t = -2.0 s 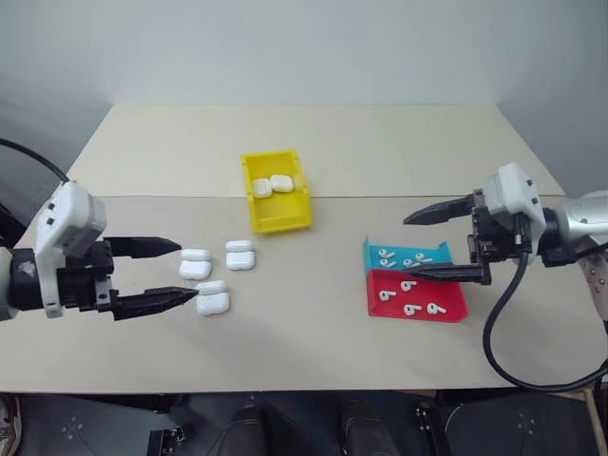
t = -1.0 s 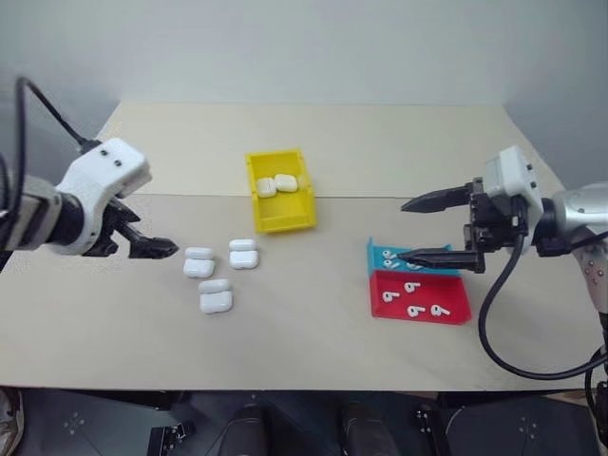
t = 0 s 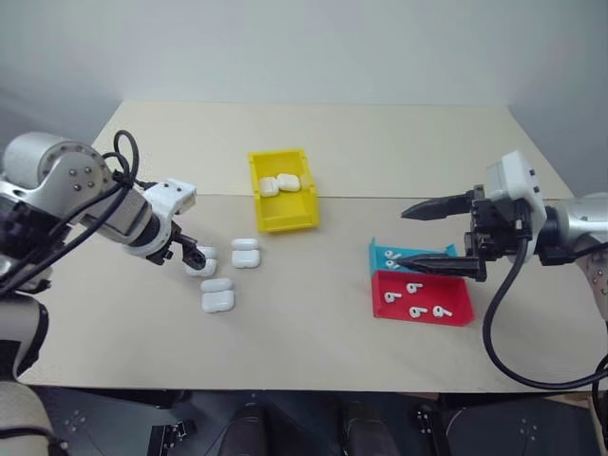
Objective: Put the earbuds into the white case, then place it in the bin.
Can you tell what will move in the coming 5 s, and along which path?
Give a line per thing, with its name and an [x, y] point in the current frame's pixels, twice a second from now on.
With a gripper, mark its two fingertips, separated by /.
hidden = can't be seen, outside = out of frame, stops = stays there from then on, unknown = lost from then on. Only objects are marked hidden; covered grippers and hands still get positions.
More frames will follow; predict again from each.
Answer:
white earbud case: [199, 263] [199, 263] [199, 263] [195, 256] [195, 255] [195, 255] [195, 255] [195, 255] [196, 252] [198, 248] [189, 191]
left gripper: [181, 236]/[203, 265] [190, 249]/[206, 275] [195, 255]/[213, 276] [183, 249]/[204, 276] [167, 249]/[181, 287] [167, 235]/[180, 259] [173, 230]/[190, 253] [179, 236]/[202, 262] [181, 243]/[203, 267] [184, 247]/[204, 265] [181, 193]/[206, 209]

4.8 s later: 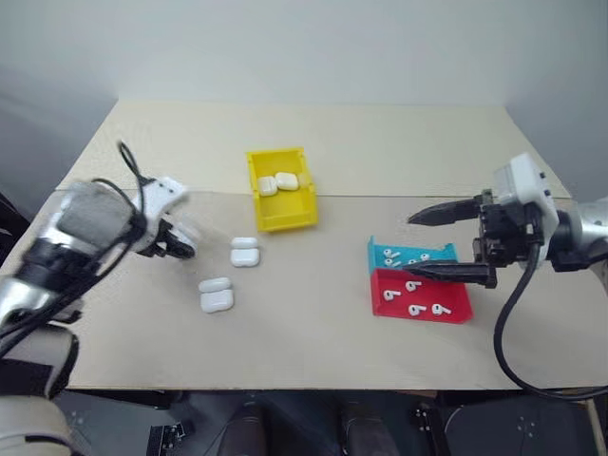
white earbud case: [184, 235] [196, 124] [275, 182] [284, 210] [293, 238] [296, 245] [298, 246] [310, 238] [318, 229] [327, 219] [327, 218]
white earbud: [440, 311] [440, 311] [440, 311] [440, 311] [440, 311] [438, 307] [435, 302] [394, 257] [363, 227] [333, 198] [333, 205]
left gripper: [171, 232]/[194, 255] [196, 134]/[225, 142] [272, 180]/[296, 218] [282, 204]/[303, 244] [292, 228]/[309, 271] [296, 234]/[313, 277] [297, 236]/[314, 278] [309, 230]/[326, 272] [317, 223]/[334, 263] [326, 217]/[342, 254] [326, 216]/[342, 252]
right gripper: [407, 221]/[403, 268] [403, 210]/[393, 254] [411, 227]/[405, 273] [424, 259]/[418, 292] [436, 290]/[431, 311] [435, 296]/[430, 312] [432, 295]/[427, 307] [391, 251]/[387, 263] [361, 220]/[355, 233] [330, 189]/[323, 202] [342, 181]/[331, 208]

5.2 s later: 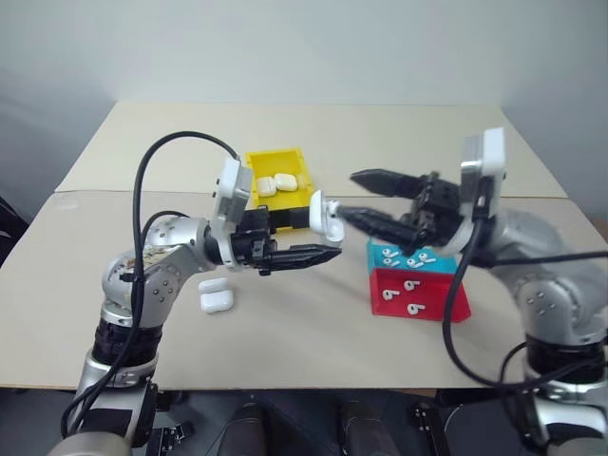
white earbud case: [327, 218] [323, 218] [320, 219] [318, 219] [315, 219] [320, 219] [326, 218] [327, 218] [330, 220] [335, 216] [347, 215]
white earbud: [333, 208] [328, 209] [326, 209] [324, 209] [320, 210] [325, 210] [333, 207] [333, 207] [337, 209] [342, 207] [347, 204]
white earbud: [426, 258] [426, 258] [425, 258] [424, 257] [420, 254] [395, 202] [367, 193] [342, 216] [340, 225] [344, 226] [355, 223]
left gripper: [326, 216]/[342, 251] [321, 216]/[339, 252] [318, 217]/[338, 252] [316, 217]/[336, 253] [314, 218]/[334, 253] [318, 217]/[339, 253] [324, 216]/[344, 252] [326, 216]/[346, 252] [329, 218]/[346, 253] [334, 214]/[351, 249] [346, 213]/[362, 244]
right gripper: [350, 177]/[335, 211] [395, 217]/[395, 239] [413, 239]/[417, 254] [417, 247]/[421, 263] [417, 248]/[417, 259] [395, 195]/[391, 209] [370, 182]/[361, 200] [345, 207]/[336, 224] [343, 216]/[338, 242] [353, 196]/[352, 218] [346, 185]/[347, 190]

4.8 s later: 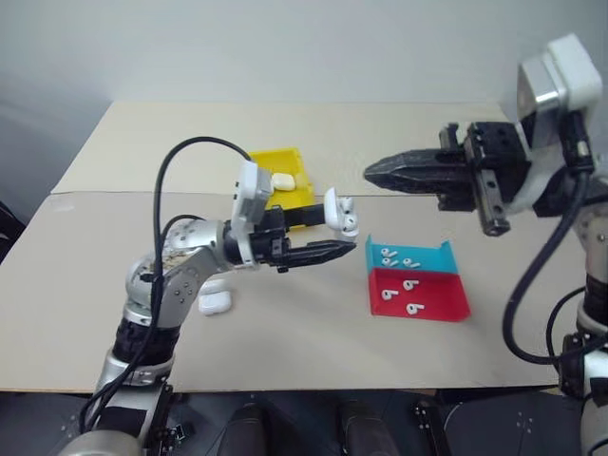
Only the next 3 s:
white earbud case: [341, 214] [354, 217] [355, 217] [305, 150] [291, 154] [289, 179] [287, 199]
left gripper: [340, 212]/[357, 245] [352, 213]/[368, 244] [351, 211]/[367, 241] [293, 152]/[323, 166] [263, 146]/[297, 160] [244, 156]/[278, 175] [228, 178]/[259, 208]
right gripper: [365, 171]/[364, 177] [325, 200]/[327, 206] [345, 202]/[348, 208] [380, 179]/[382, 184] [383, 185]/[384, 190] [378, 201]/[378, 205] [371, 222]/[370, 226]

